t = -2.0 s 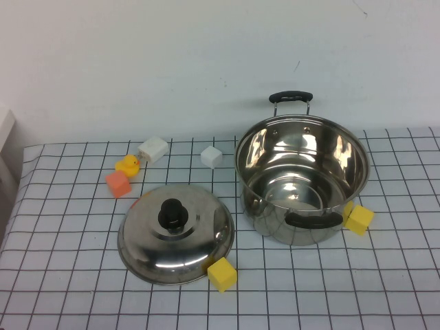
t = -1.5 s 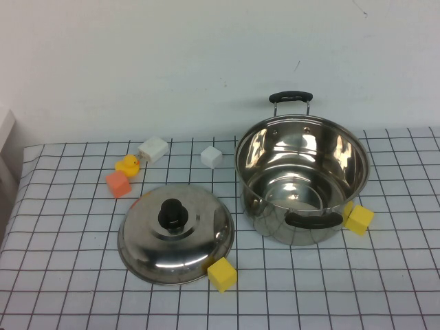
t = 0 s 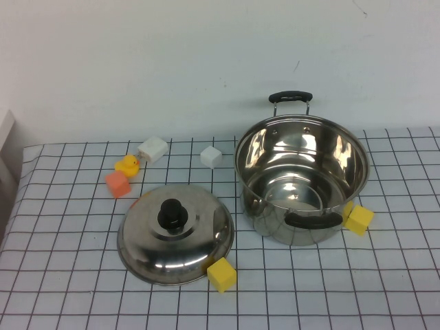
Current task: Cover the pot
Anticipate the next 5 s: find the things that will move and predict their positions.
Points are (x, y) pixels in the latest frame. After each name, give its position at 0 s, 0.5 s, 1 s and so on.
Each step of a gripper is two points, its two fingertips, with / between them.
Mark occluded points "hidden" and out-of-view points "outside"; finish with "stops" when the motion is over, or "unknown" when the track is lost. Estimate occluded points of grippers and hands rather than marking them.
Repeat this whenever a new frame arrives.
steel lid with black knob: (176, 233) (176, 233) (176, 233) (176, 233) (176, 233) (168, 204) (207, 151) (290, 143) (302, 156) (307, 161) (310, 161)
robot's left gripper: outside (32, 112)/(32, 112) (126, 169)/(149, 171) (157, 189)/(181, 191) (164, 201)/(184, 203) (159, 186)/(177, 188) (183, 74)/(204, 76) (291, 102)/(312, 106) (299, 120)/(318, 124) (311, 122)/(330, 128) (317, 121)/(335, 130)

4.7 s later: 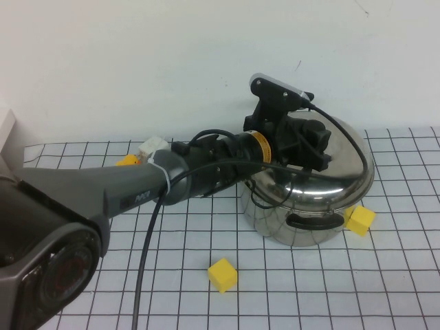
steel lid with black knob: (309, 161) (311, 161) (303, 158) (293, 157) stops
steel pot with black handles: (302, 175) (302, 175) (298, 173) (292, 170) stops
robot's left gripper: (314, 121)/(333, 128) (315, 121)/(333, 129) (309, 120)/(328, 127) (295, 119)/(313, 126) (287, 105)/(319, 121) outside (18, 18)/(18, 18) outside outside outside outside

